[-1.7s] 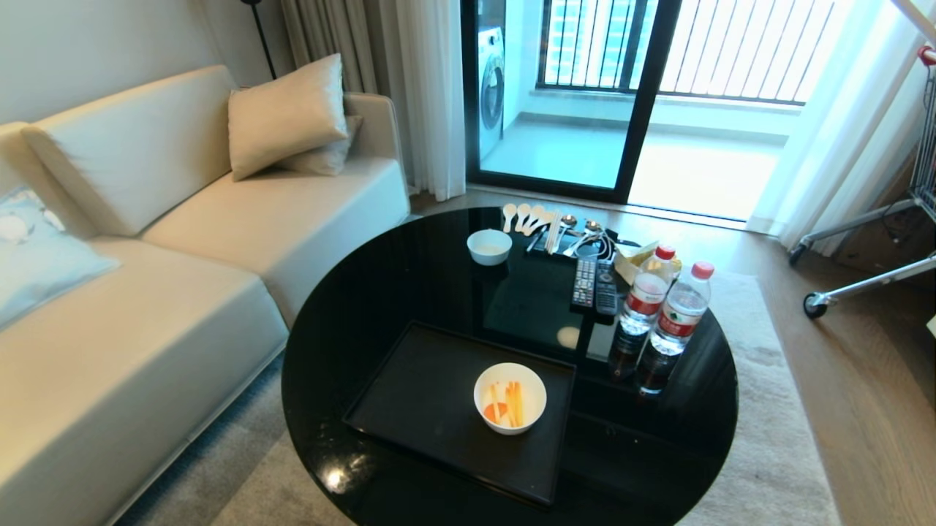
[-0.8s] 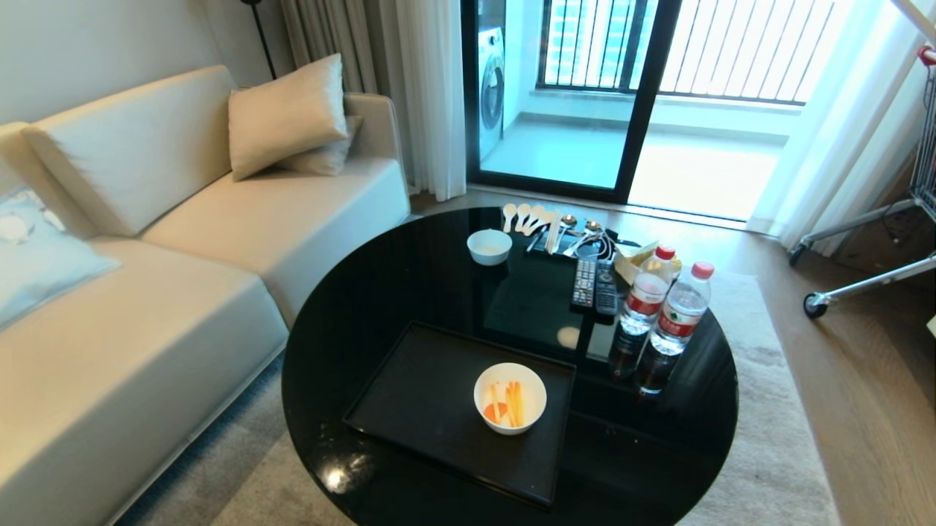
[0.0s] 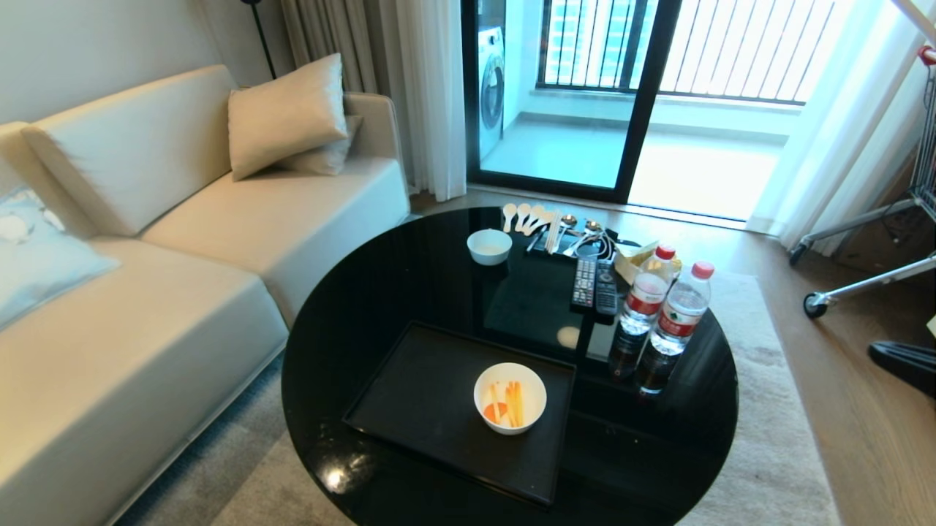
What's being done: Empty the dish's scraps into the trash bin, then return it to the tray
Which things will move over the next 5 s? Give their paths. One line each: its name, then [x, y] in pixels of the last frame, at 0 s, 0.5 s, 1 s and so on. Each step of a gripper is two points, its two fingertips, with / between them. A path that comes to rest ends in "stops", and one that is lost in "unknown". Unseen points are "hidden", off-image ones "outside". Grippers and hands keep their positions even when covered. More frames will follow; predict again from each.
robot's right gripper: [858, 348]/[859, 347] [663, 321]/[664, 320] [576, 354]/[577, 353] [563, 398]/[565, 398] [537, 403]/[539, 403] [520, 401]/[539, 403] [508, 383]/[556, 391] [515, 380]/[572, 390] [517, 383]/[575, 392] [523, 387]/[582, 396] [523, 394]/[583, 402]

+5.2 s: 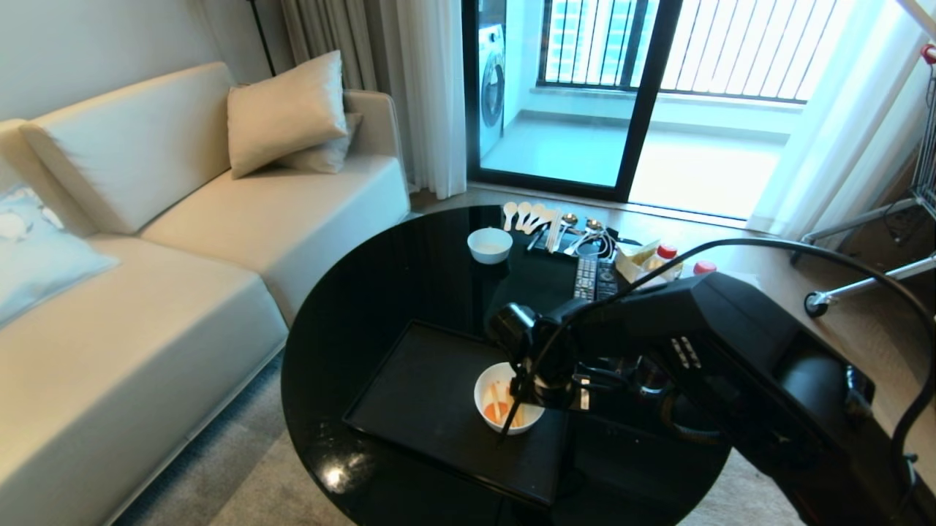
white bowl: [509, 397] [509, 397] [511, 400] [511, 401] [524, 385] [565, 369] [636, 378] [706, 409] [776, 449] [845, 490] [855, 496]
orange carrot slice: [496, 411] [496, 411] [497, 412] [499, 413] [515, 400] [555, 385] [622, 390] [685, 422] [745, 465] [805, 507] [812, 513]
yellow-orange vegetable strips: [510, 403] [510, 403] [512, 407] [514, 408] [528, 394] [568, 378] [640, 383] [707, 415] [771, 458] [835, 500] [844, 506]
robot's right gripper: [523, 395]/[582, 403] [536, 403]/[561, 406] [543, 410]/[544, 410] [541, 407]/[543, 408] [555, 388]/[557, 389] [590, 364]/[592, 364] [670, 380]/[672, 381] [778, 434]/[781, 435] [866, 483]/[868, 485] outside outside

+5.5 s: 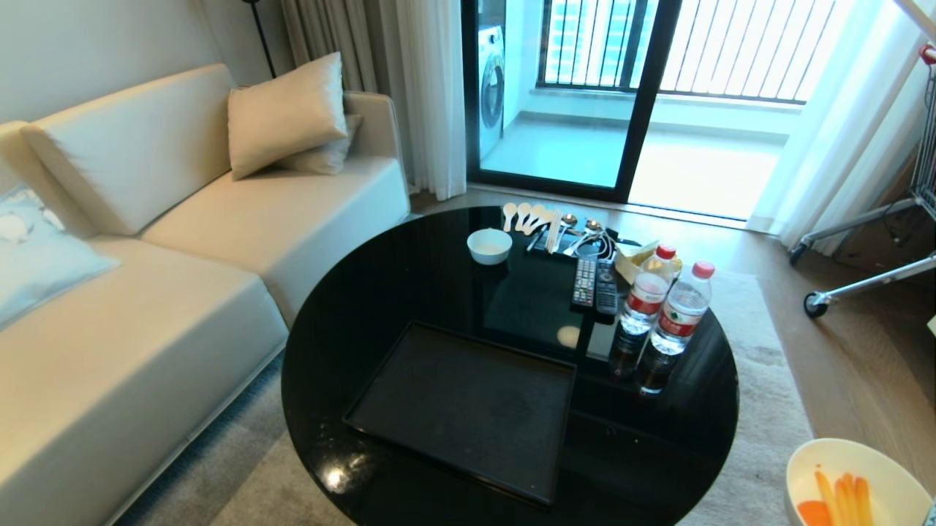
white bowl: [860, 500] [856, 496] [856, 498] [856, 498] [858, 498] [860, 504] [863, 503] [868, 507] [872, 512] stops
yellow-orange vegetable strips: [848, 508] [844, 504] [844, 507] [844, 507] [845, 507] [847, 513] [850, 512] [854, 516] [860, 520] stops

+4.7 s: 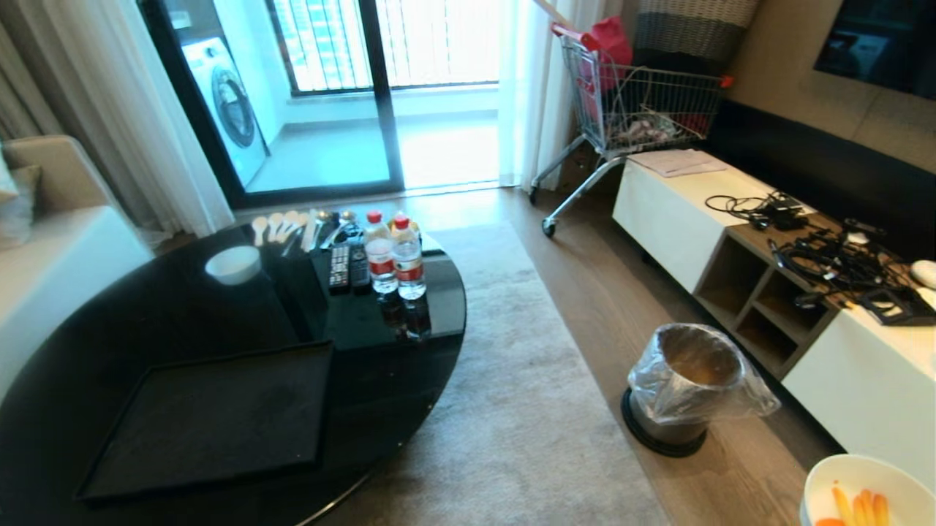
white bowl: [875, 514] [875, 516] [879, 519] [878, 520] [878, 521] [880, 523] [883, 525] [879, 525] [878, 525] [868, 516] [833, 478]
orange carrot slice: [829, 525] [831, 525] [834, 525] hidden hidden hidden hidden hidden hidden [826, 523] [791, 492]
yellow-orange vegetable strips: [863, 522] [865, 523] [869, 525] [867, 525] [866, 525] [868, 525] [872, 525] [869, 525] [867, 524] [856, 521] [822, 486]
robot's right gripper: outside outside outside outside outside outside outside outside outside outside [884, 511]/[886, 513]

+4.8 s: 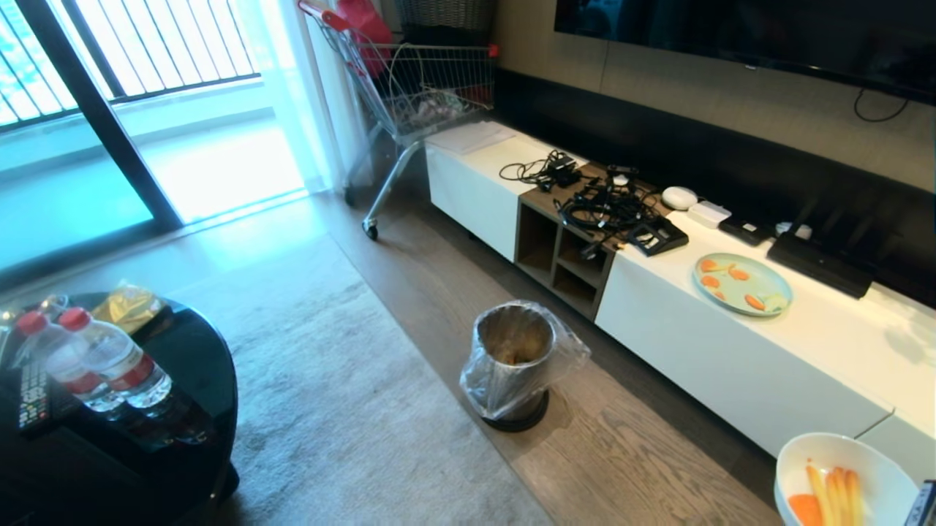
white bowl: [848, 492] [812, 457] [790, 422] [770, 385] [751, 350] [733, 317] [721, 282] [707, 246] [693, 210] [656, 179] [576, 161]
orange carrot slice: [806, 510] [771, 467] [750, 432] [731, 396] [714, 361] [698, 329] [686, 295] [673, 262] [660, 228] [627, 201] [556, 186]
yellow-orange vegetable strips: [837, 501] [801, 464] [780, 430] [760, 392] [741, 357] [724, 324] [712, 289] [698, 254] [684, 219] [650, 189] [576, 168]
robot's right gripper: outside [863, 488]/[865, 489] [839, 450]/[841, 452] [819, 415]/[822, 416] [796, 375]/[798, 376] [772, 335]/[774, 336] [762, 304]/[764, 305] [762, 293]/[764, 294] [756, 250]/[758, 251] [693, 185]/[695, 185] [618, 164]/[620, 164]

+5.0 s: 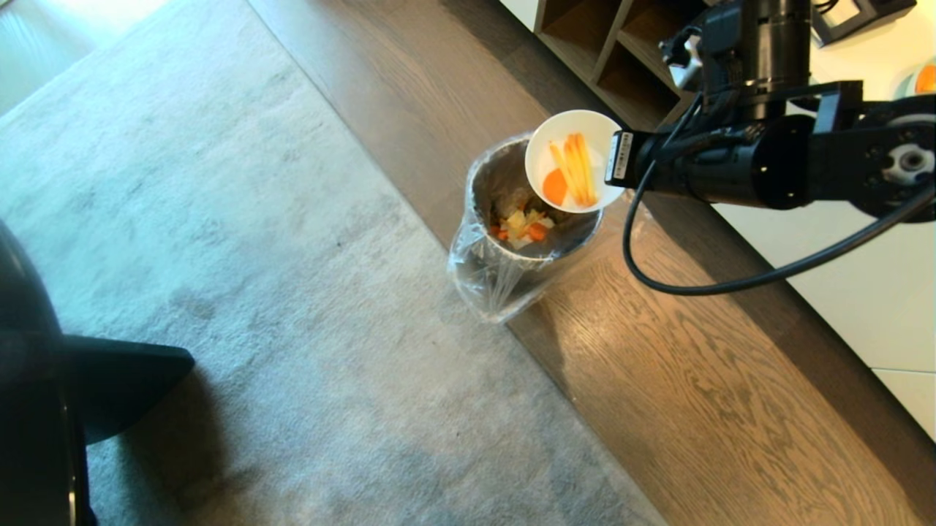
white bowl: [576, 161] [565, 137] [554, 114] [539, 97] [536, 100] [534, 101] [537, 100] [553, 93] [554, 78] [551, 61] [550, 50]
orange carrot slice: [556, 186] [550, 156] [544, 127] [534, 107] [530, 112] [527, 127] [525, 139] hidden hidden hidden hidden
yellow-orange vegetable strips: [576, 168] [563, 139] [550, 111] [538, 93] [532, 101] [526, 115] [526, 122] [542, 109] [541, 96] [536, 83] [534, 75]
robot's right gripper: [618, 164]/[620, 164] [606, 128]/[607, 128] [590, 91]/[592, 90] [574, 57]/[575, 56] [574, 68]/[575, 67] [575, 62]/[577, 60] [567, 72]/[569, 71] [587, 70]/[588, 68] [601, 4]/[603, 2] [599, 1]/outside outside

